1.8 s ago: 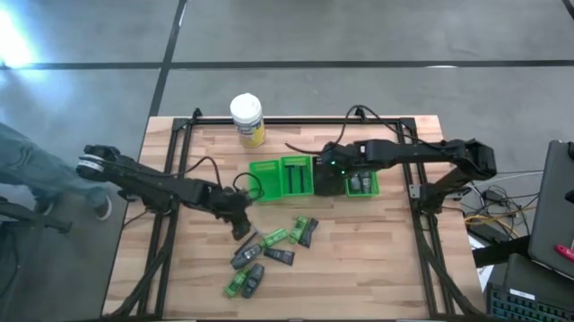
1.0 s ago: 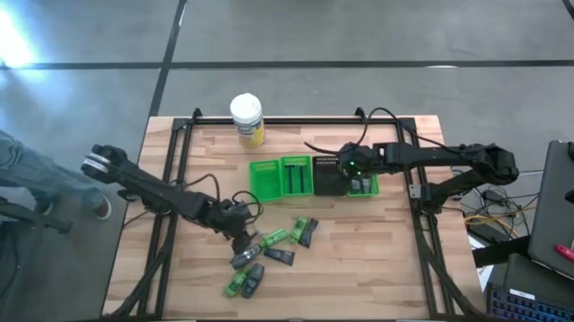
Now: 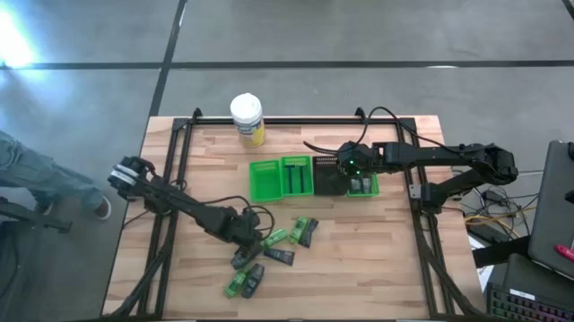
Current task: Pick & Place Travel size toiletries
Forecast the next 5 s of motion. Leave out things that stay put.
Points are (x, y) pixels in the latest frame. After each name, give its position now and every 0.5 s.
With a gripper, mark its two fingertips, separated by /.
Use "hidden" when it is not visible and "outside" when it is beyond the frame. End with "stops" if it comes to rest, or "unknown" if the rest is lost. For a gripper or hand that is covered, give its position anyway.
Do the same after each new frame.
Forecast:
dark disposable razor: (246, 242) hidden hidden (266, 195) (284, 181) (293, 172) (302, 163) (306, 162) (305, 165) (302, 169) (299, 174)
robot's left gripper: (243, 231)/(250, 240) (240, 229)/(243, 235) (247, 230)/(247, 231) (267, 196)/(268, 197) (287, 171)/(287, 172) (291, 154)/(291, 155) (305, 156)/(305, 156) (309, 157)/(309, 158) (308, 161)/(309, 163) (294, 170)/(298, 174) (248, 160)/(256, 166)
robot's right gripper: (331, 177)/(340, 167) (333, 177)/(340, 168) (332, 180)/(339, 172) (327, 178)/(334, 170) (308, 179)/(311, 172) (302, 171)/(303, 162) (302, 171)/(303, 163) (303, 171)/(304, 165) (303, 167)/(303, 167) (299, 169)/(300, 169) (297, 176)/(298, 176)

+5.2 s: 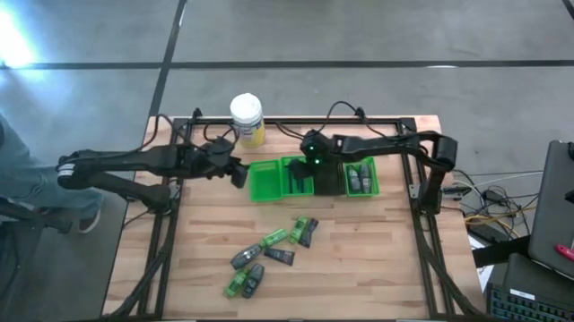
dark gray toiletry bottle: (246, 256) (246, 256) (246, 256) (246, 256) (246, 256) hidden hidden hidden (282, 198) (284, 196) (287, 193)
robot's left gripper: (241, 160)/(249, 166) (238, 163)/(247, 170) (235, 198)/(241, 206) (236, 239)/(244, 248) (238, 247)/(246, 260) (238, 251)/(245, 265) (238, 250)/(243, 262) (252, 219)/(258, 231) (275, 191)/(280, 203) (282, 185)/(287, 198) (282, 185)/(287, 198)
robot's right gripper: (294, 176)/(295, 176) (293, 179)/(298, 178) (296, 175)/(303, 169) (319, 182)/(324, 170) (334, 186)/(340, 175) (335, 186)/(340, 176) (332, 189)/(338, 179) (317, 192)/(321, 189) (297, 194)/(301, 191) (288, 193)/(293, 191) (287, 193)/(290, 192)

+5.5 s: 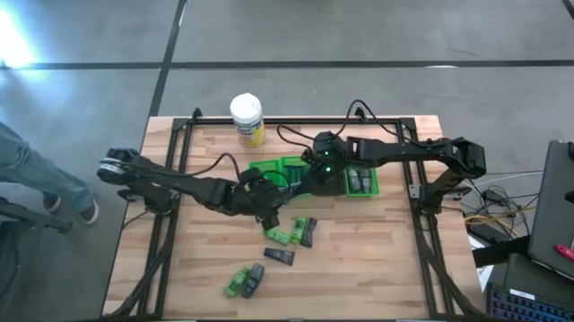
dark gray toiletry bottle: (290, 191) (353, 162) (358, 176) (357, 174) (358, 174) (358, 174) (358, 174) (358, 174) (358, 174) (358, 174) hidden
dark gray toiletry bottle: (253, 280) (253, 280) (253, 280) (253, 280) (253, 280) (252, 281) (250, 285) (249, 285) (248, 281) (252, 240) (259, 173)
robot's left gripper: (275, 187)/(282, 203) (259, 197)/(268, 213) (257, 194)/(267, 210) (257, 198)/(266, 214) (248, 235)/(253, 252) (248, 260)/(261, 271) (248, 270)/(262, 282) (244, 276)/(260, 286) (245, 275)/(257, 284) (254, 230)/(266, 236) (258, 163)/(264, 173)
robot's right gripper: (294, 192)/(296, 190) (355, 160)/(359, 157) (361, 169)/(366, 167) (354, 178)/(363, 174) (357, 182)/(370, 175) (357, 184)/(371, 174) (358, 184)/(370, 173) (358, 184)/(370, 173) (359, 183)/(369, 174) (344, 188)/(351, 180) (323, 185)/(322, 183)

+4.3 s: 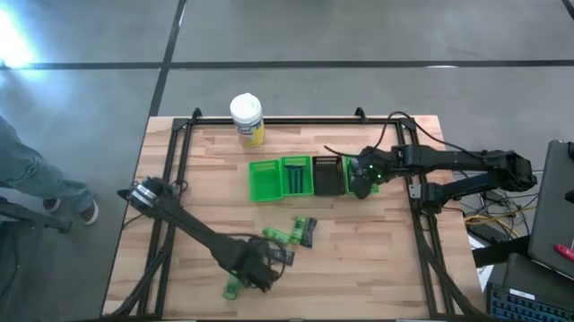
dark gray toiletry bottle: (248, 275) (257, 187) (264, 153) (288, 124) (307, 119) (311, 124) (313, 127) (316, 125) (350, 139) (361, 159) (366, 167)
robot's left gripper: (251, 262)/(262, 270) (256, 177)/(265, 183) (263, 140)/(267, 149) (286, 115)/(288, 118) (305, 110)/(308, 113) (310, 115)/(313, 117) (311, 119)/(315, 121) (312, 124)/(318, 128) (302, 139)/(314, 147) (291, 142)/(304, 153) (289, 145)/(302, 156)
robot's right gripper: (355, 184)/(364, 176) (328, 189)/(331, 184) (315, 164)/(311, 159) (312, 144)/(318, 129) (313, 142)/(321, 124) (313, 142)/(319, 127) (314, 139)/(319, 129) (317, 136)/(321, 131) (347, 144)/(351, 141) (356, 181)/(359, 181) (364, 179)/(368, 178)

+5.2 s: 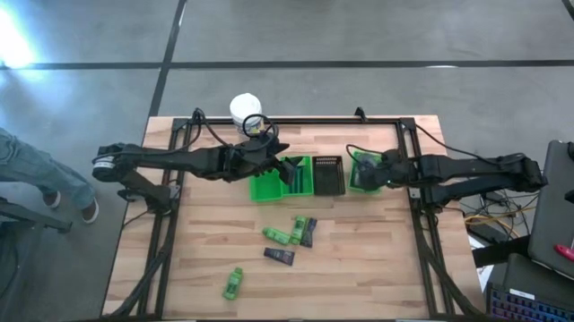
robot's left gripper: (289, 145)/(302, 156) (289, 145)/(302, 156) (289, 145)/(302, 157) (289, 147)/(302, 158) (279, 159)/(292, 171) (279, 158)/(293, 170) (279, 158)/(293, 169) (248, 201)/(259, 216) (227, 250)/(241, 260) (231, 277)/(247, 287) (231, 277)/(246, 288)
robot's right gripper: (372, 176)/(376, 175) (380, 185)/(384, 184) (377, 185)/(382, 184) (374, 186)/(382, 185) (374, 194)/(387, 189) (374, 196)/(378, 195) (372, 191)/(373, 191) (363, 189)/(369, 185) (358, 192)/(369, 181) stops

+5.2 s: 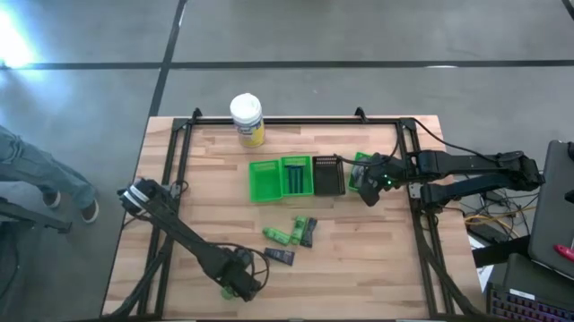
green toiletry bottle: (232, 284) (232, 281) (243, 246) (257, 204) (264, 185) (266, 179) (267, 176) (267, 176) (266, 176) (261, 174) (266, 175)
robot's left gripper: (230, 276)/(244, 287) (236, 272)/(242, 278) (250, 236)/(257, 241) (253, 192)/(257, 194) (265, 175)/(268, 177) (268, 169)/(271, 171) (268, 168)/(271, 170) (268, 166)/(271, 168) (267, 168)/(271, 170) (252, 165)/(258, 163) (261, 171)/(271, 172)
robot's right gripper: (358, 191)/(370, 179) (357, 192)/(367, 182) (349, 197)/(358, 187) (341, 199)/(347, 190) (326, 204)/(330, 197) (325, 200)/(329, 193) (325, 197)/(329, 190) stops

